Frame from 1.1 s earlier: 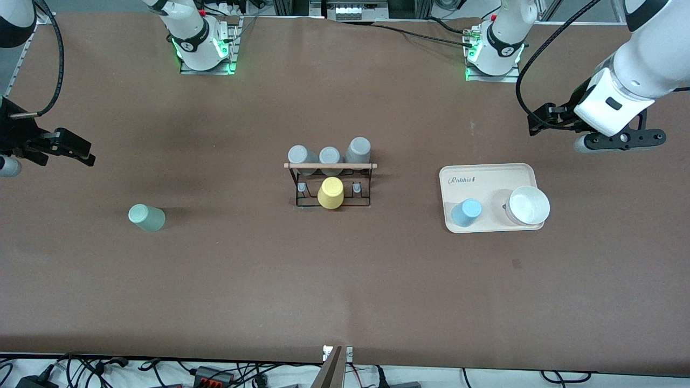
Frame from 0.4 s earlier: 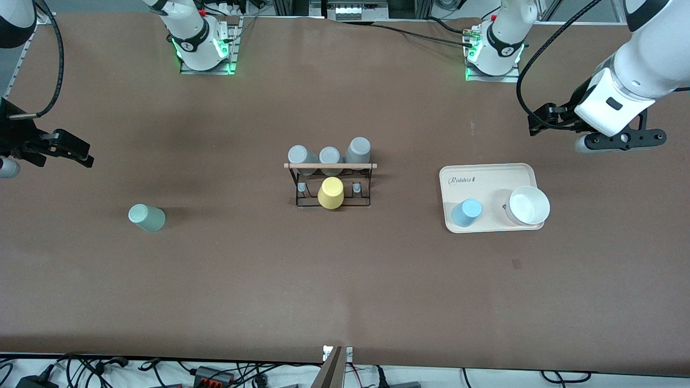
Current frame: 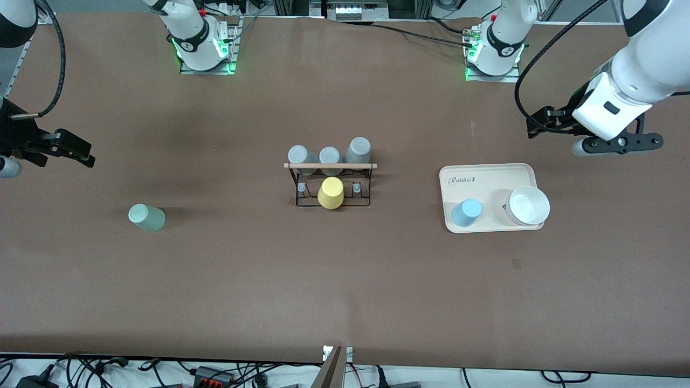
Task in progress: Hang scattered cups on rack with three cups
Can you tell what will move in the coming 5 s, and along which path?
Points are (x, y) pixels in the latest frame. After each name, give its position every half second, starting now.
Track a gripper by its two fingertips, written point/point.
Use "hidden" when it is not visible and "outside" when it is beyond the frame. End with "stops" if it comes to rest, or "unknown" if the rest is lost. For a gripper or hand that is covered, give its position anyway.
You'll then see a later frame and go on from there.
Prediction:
pale green cup: (147, 217) (147, 217) (147, 217) (147, 217) (147, 217) (147, 217) (147, 217) (147, 217) (151, 218) (158, 221) (183, 218)
light blue cup: (466, 212) (466, 212) (466, 212) (466, 212) (466, 212) (454, 209) (432, 204) (410, 199) (389, 195) (368, 192) (358, 192)
robot's left gripper: (530, 135)/(571, 133) (482, 178)/(517, 179) (452, 199)/(482, 201) (451, 200)/(480, 202) (457, 203)/(485, 205) (460, 205)/(479, 205) (450, 205)/(469, 204) (412, 193)/(432, 188) (364, 176)/(383, 167) (354, 185)/(373, 175) (349, 180)/(368, 172)
robot's right gripper: (47, 163)/(91, 164) (47, 162)/(91, 163) (47, 162)/(91, 163) (52, 163)/(95, 163) (80, 184)/(118, 186) (112, 215)/(145, 215) (116, 219)/(146, 219) (124, 216)/(154, 215) (129, 216)/(149, 215) (134, 220)/(155, 216) (158, 215)/(181, 213)

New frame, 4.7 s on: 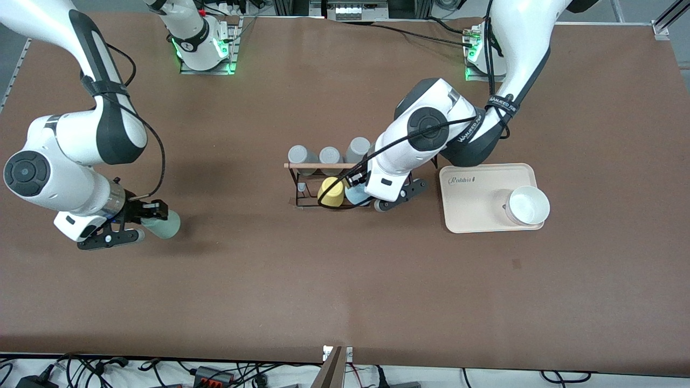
pale green cup: (162, 222) (203, 213) (244, 205) (279, 197) (299, 192) (304, 191) stops
robot's left gripper: (351, 183)/(369, 173) (348, 178)/(367, 170) (357, 188)/(383, 177) (455, 189)/(489, 176) (494, 137)/(535, 126) (481, 130)/(519, 119) (517, 135)/(557, 131) (532, 140)/(573, 138) (526, 131)/(567, 126) (530, 130)/(571, 125) (532, 132)/(573, 128)
robot's right gripper: (141, 220)/(164, 217) (181, 210)/(204, 209) (225, 199)/(248, 200) (262, 188)/(285, 191) (282, 181)/(304, 184) (288, 187)/(308, 189) (290, 186)/(313, 189) (236, 206)/(270, 211) (115, 207)/(154, 213) (97, 174)/(137, 179) (68, 160)/(110, 164)

